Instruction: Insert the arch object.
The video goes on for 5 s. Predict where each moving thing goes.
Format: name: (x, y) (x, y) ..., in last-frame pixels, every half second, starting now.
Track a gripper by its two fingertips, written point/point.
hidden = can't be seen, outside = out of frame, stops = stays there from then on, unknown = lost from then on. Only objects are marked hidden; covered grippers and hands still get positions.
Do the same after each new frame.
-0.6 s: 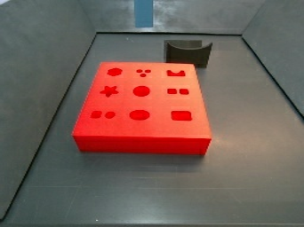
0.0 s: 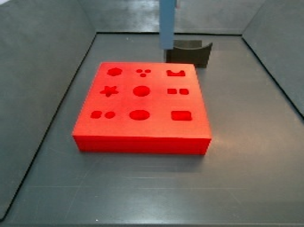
blue arch peg: (167, 22) (175, 35) (184, 47) (188, 54) (188, 51) (188, 50) (186, 49) (181, 49) (178, 49) (177, 51) (176, 56)
gripper: (179, 4)/(156, 5) (193, 21)/(172, 21) (196, 41)/(177, 39) (197, 51)/(183, 46) (195, 50)/(184, 44) (193, 50)/(187, 42) (188, 51)/(186, 42) (183, 51)/(182, 43) (181, 50)/(182, 41) (176, 52)/(177, 43) (176, 56)/(177, 47)

